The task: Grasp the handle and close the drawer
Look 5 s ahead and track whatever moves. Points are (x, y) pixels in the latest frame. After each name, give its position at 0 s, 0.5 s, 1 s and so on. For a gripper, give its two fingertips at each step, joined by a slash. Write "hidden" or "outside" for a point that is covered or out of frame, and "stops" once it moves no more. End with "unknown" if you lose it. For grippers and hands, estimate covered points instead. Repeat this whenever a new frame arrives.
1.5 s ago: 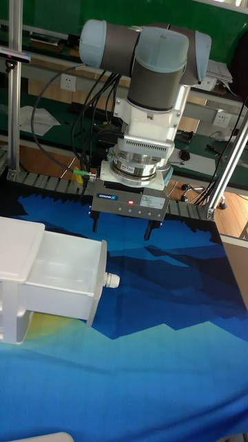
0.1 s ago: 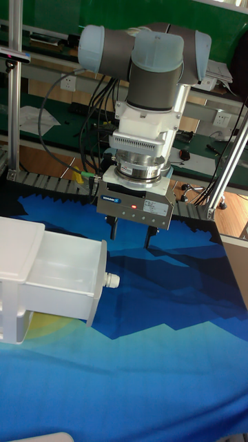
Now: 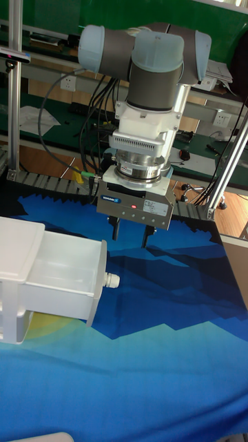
robot gripper: (115, 240)/(143, 247) (118, 240)/(137, 245) (122, 240)/(130, 243) (123, 240)/(128, 242) (123, 240)/(128, 241) (120, 238)/(125, 240) (120, 237)/(125, 239) (121, 238)/(126, 240) (121, 239)/(125, 241) (124, 242)/(128, 243) (117, 239)/(122, 241)

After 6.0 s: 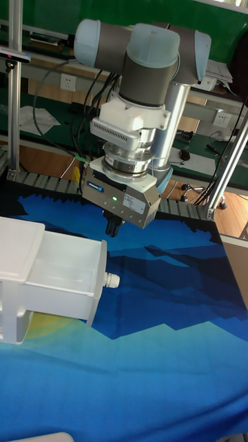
robot gripper: (108, 235)/(112, 237) (112, 233)/(116, 235) (112, 234)/(116, 236) (113, 234)/(117, 236) (113, 235)/(117, 236) (113, 235)/(117, 236) (112, 235)/(117, 236) (112, 234)/(115, 233) (114, 232)/(115, 230) (115, 233)/(114, 231) (116, 232)/(115, 230)

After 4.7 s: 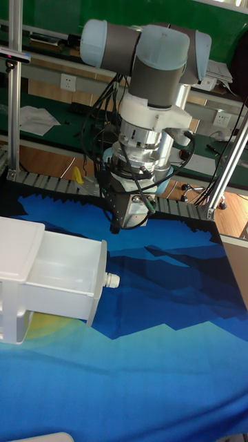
robot gripper: (115, 233)/(114, 231) (117, 232)/(116, 229) (117, 232)/(118, 229) (118, 233)/(119, 231) (121, 235)/(121, 233) (121, 233)/(122, 231) (121, 231)/(126, 232) (123, 232)/(128, 233) (129, 234)/(134, 235) (138, 235)/(143, 236) (137, 234)/(142, 235)

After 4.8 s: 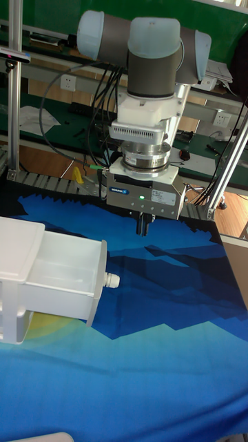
robot gripper: (139, 235)/(144, 236) (135, 232)/(140, 234) (132, 230)/(136, 232) (130, 228)/(134, 230) (128, 227)/(132, 228) (128, 226)/(132, 228) (127, 225)/(132, 227) (127, 222)/(131, 224) (126, 220)/(130, 222) (123, 219)/(126, 220) (119, 219)/(121, 218)

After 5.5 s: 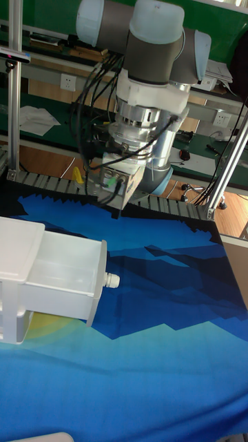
robot gripper: (114, 218)/(116, 216) (115, 222)/(115, 220) (115, 223)/(116, 221) (116, 223)/(116, 221) (113, 227)/(114, 225) (115, 230)/(115, 228) (120, 233)/(120, 230) (122, 232)/(123, 230) (124, 229)/(124, 226) (126, 231)/(127, 229) (126, 241)/(126, 238)

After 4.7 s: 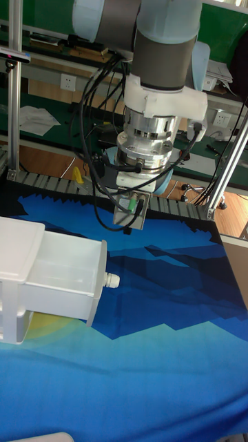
robot gripper: (127, 234)/(127, 231) (125, 248)/(125, 245) (123, 264)/(124, 261) (125, 271)/(126, 268) (122, 271)/(122, 268) (119, 271)/(119, 268) (115, 271)/(115, 268) (130, 275)/(130, 272) (131, 276)/(131, 273) (123, 273)/(123, 270) (119, 272)/(119, 269)

